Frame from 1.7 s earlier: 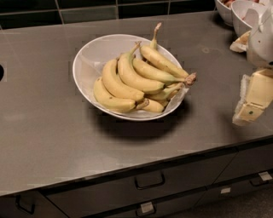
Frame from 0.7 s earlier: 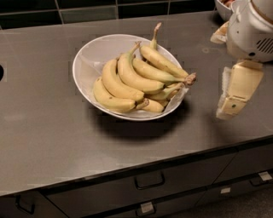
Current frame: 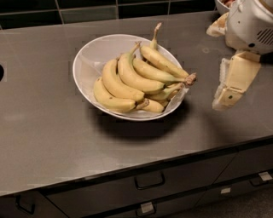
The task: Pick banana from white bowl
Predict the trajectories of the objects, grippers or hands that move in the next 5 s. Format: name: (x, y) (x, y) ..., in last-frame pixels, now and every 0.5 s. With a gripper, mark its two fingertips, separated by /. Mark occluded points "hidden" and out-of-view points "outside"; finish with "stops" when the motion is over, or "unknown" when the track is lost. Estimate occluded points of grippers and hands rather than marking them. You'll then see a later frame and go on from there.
robot gripper: (218, 107)/(208, 33) (198, 92)/(191, 26) (183, 85)/(182, 24) (171, 82)/(179, 24) (159, 79)/(176, 25) (152, 79)/(181, 34) (149, 79)/(183, 37) (147, 77)/(181, 37) (145, 72)/(177, 37) (147, 65)/(172, 42) (151, 61)/(168, 46)

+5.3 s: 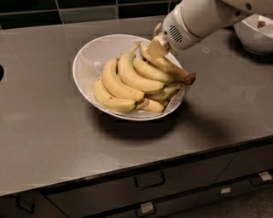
robot gripper: (152, 59)/(165, 47) (149, 59)/(162, 47) (148, 60)/(161, 47) (152, 58)/(164, 47) (153, 57)/(164, 46) (151, 59)/(164, 47) (150, 61)/(163, 48) (151, 62)/(164, 49) (151, 64)/(163, 51) stops

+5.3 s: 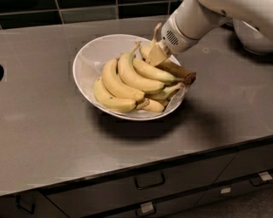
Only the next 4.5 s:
yellow banana: (165, 63) (166, 59) (166, 55) (165, 49) (165, 44) (160, 44) (154, 44) (151, 44) (151, 40) (153, 34)
robot gripper: (150, 65)/(161, 53) (151, 62)/(162, 50) (153, 60)/(163, 47) (152, 54)/(162, 41) (153, 50)/(162, 37) (152, 52)/(160, 37) (151, 53)/(157, 37) (150, 54)/(155, 37) (151, 52)/(156, 34) (156, 48)/(161, 28)

